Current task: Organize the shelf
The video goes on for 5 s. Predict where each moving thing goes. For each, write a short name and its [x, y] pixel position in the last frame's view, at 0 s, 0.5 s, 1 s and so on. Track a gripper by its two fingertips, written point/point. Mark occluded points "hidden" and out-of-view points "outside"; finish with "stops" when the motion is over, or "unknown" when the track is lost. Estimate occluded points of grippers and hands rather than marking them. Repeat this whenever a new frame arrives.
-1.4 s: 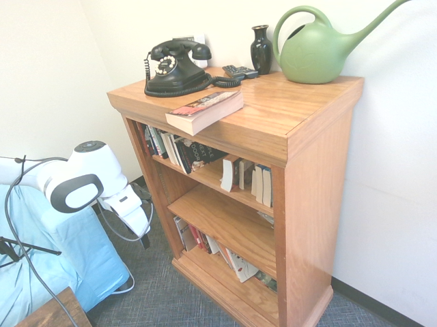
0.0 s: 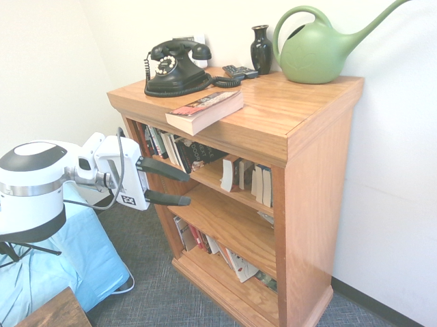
thick red and black paperback book: [206, 111] [206, 111] [206, 111] [206, 111] [206, 111] [207, 111] [204, 108] [183, 129] [164, 155] [166, 172] [171, 178]
gripper: [185, 178]/[187, 200] [167, 132]/[176, 161] [156, 112]/[167, 141] [169, 102]/[178, 131] [173, 100]/[181, 124] [180, 109]/[184, 123] [179, 114]/[180, 118] [153, 117]/[155, 121] [133, 161]/[133, 163] [144, 185]/[142, 187] [155, 177]/[153, 178]

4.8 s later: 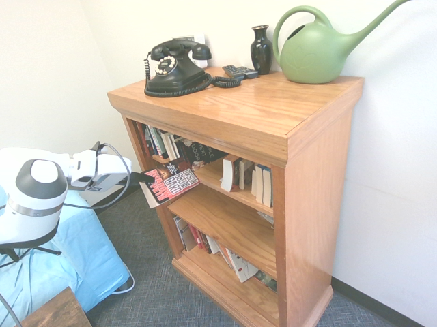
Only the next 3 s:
thick red and black paperback book: [168, 183] [175, 172] [189, 166] [201, 163] [206, 161] stops
gripper: [150, 180]/[148, 181] [160, 170]/[157, 171] [171, 165]/[168, 165] [185, 162]/[182, 161] [189, 161]/[186, 160] [193, 158]/[189, 157] [189, 169]/[178, 168]

